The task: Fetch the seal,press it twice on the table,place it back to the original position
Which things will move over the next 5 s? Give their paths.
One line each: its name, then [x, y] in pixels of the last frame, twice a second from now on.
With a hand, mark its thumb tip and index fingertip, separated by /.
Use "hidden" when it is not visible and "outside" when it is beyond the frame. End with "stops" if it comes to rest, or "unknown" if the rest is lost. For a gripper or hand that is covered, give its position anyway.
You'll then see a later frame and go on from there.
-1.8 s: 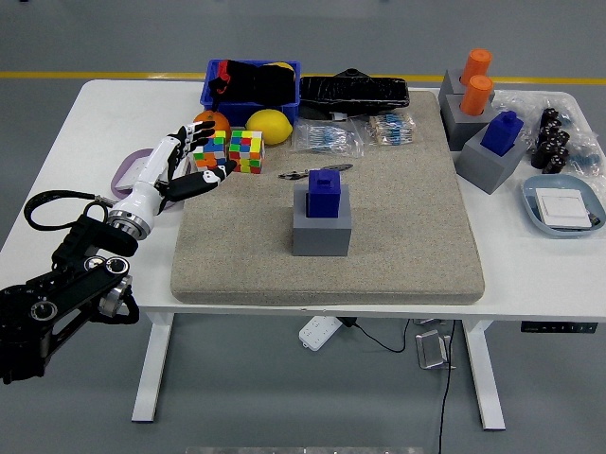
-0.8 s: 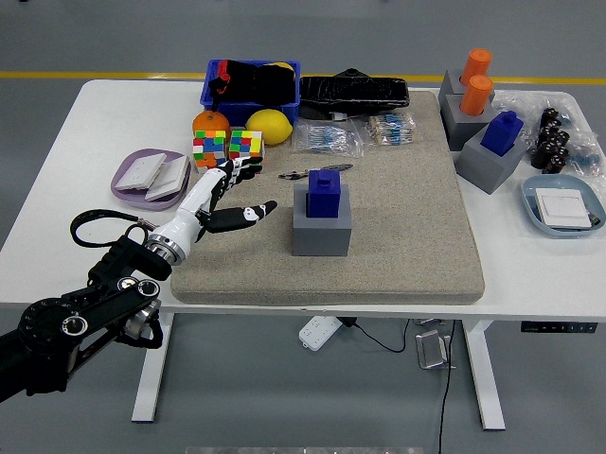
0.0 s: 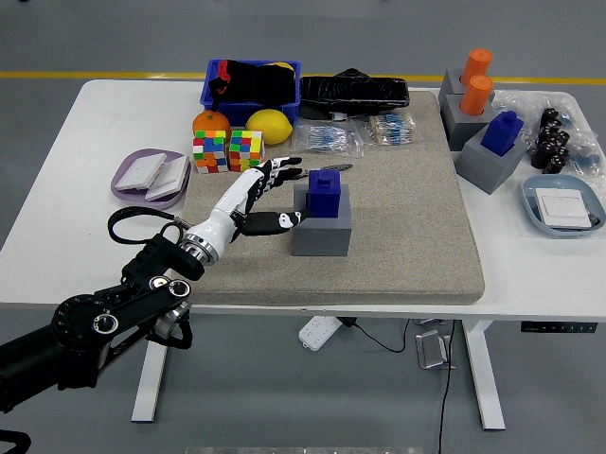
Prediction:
blue block seal: [324, 196] [324, 196] [324, 196] [324, 196] [324, 196] [324, 196] [324, 196] [324, 195] [325, 192] [321, 177] [282, 158]
white and black robot hand: [309, 212]/[301, 160] [319, 203]/[311, 151] [330, 209]/[327, 155] [334, 212]/[330, 158] [338, 214]/[334, 160] [337, 211]/[335, 160] [332, 211]/[333, 163] [330, 209]/[333, 163] [333, 203]/[334, 159] [329, 187]/[328, 143] [291, 167]/[278, 124]

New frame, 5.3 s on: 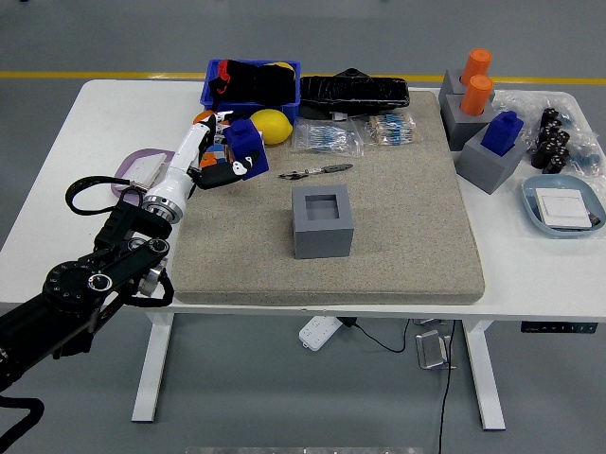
blue block seal: [246, 149] [222, 171] [223, 188] [229, 202] [225, 211] [233, 202] [257, 172] [309, 175] [321, 183] [322, 189] [324, 192]
white and black robot hand: [257, 156]/[233, 114] [232, 177]/[217, 139] [234, 197]/[219, 160] [238, 209]/[226, 171] [236, 219]/[224, 181] [243, 211]/[232, 171] [265, 183]/[256, 139] [316, 186]/[315, 141] [329, 193]/[329, 148] [330, 199]/[330, 155] [332, 202]/[332, 158]

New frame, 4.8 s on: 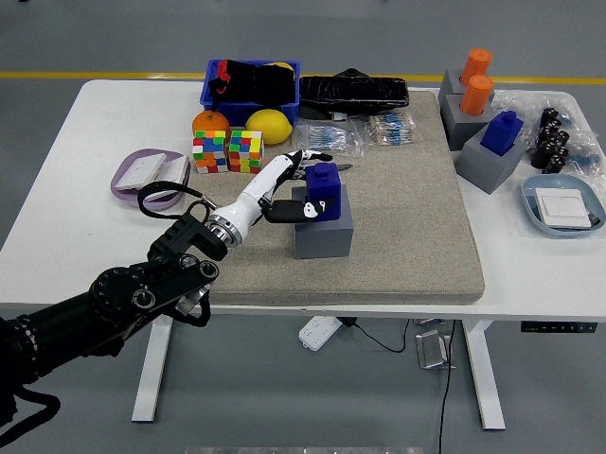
white and black robot hand: [331, 202]/[331, 158] [334, 202]/[334, 157] [335, 202]/[335, 157] [332, 203]/[332, 160] [333, 202]/[334, 158] [329, 209]/[330, 164] [327, 214]/[330, 168] [327, 221]/[328, 166] [330, 215]/[319, 152] [306, 172]/[284, 121] [216, 118]/[187, 79]

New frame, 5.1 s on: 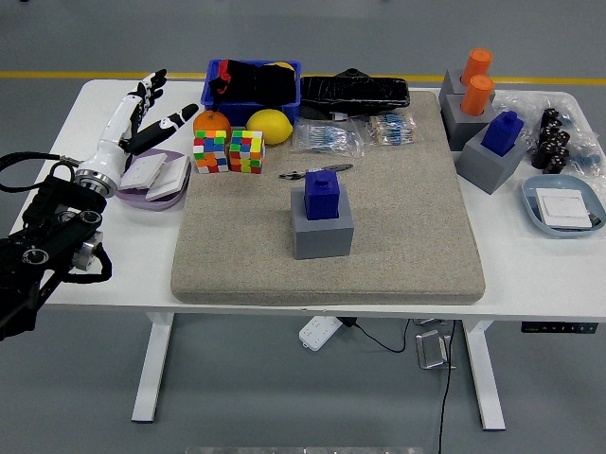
white and black robot hand: [196, 108]/[165, 71] [149, 95]/[112, 60] [138, 87]/[101, 52] [134, 84]/[95, 48] [134, 76]/[93, 39] [135, 72]/[95, 34] [135, 74]/[95, 36] [138, 79]/[97, 40] [139, 77]/[98, 38] [142, 79]/[101, 38] [143, 80]/[101, 38]

